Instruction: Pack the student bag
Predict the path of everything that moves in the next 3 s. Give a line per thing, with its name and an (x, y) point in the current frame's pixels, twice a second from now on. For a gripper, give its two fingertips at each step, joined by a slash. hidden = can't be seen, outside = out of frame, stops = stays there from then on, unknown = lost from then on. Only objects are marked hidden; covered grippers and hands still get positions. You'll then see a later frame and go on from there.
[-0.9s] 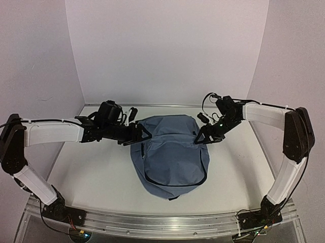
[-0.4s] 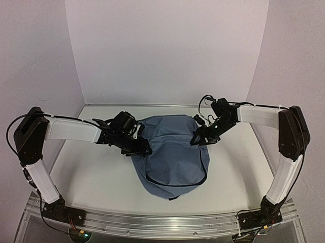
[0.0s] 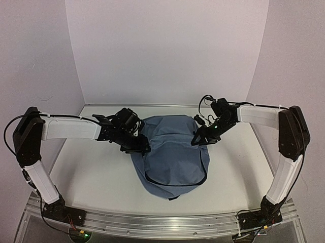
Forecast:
blue backpack: (171, 155) (171, 155) (170, 155) (164, 153) (163, 149) stops
robot's left gripper: (141, 151)/(150, 150) (146, 146)/(155, 146) (149, 145)/(149, 145) (141, 139)/(142, 138) (132, 129)/(139, 127) (113, 122)/(129, 117) (89, 132)/(107, 126)
robot's right gripper: (192, 144)/(199, 144) (193, 143)/(198, 143) (195, 141)/(195, 141) (189, 137)/(189, 137) (188, 129)/(193, 129) (200, 114)/(212, 113) (216, 137)/(228, 134)

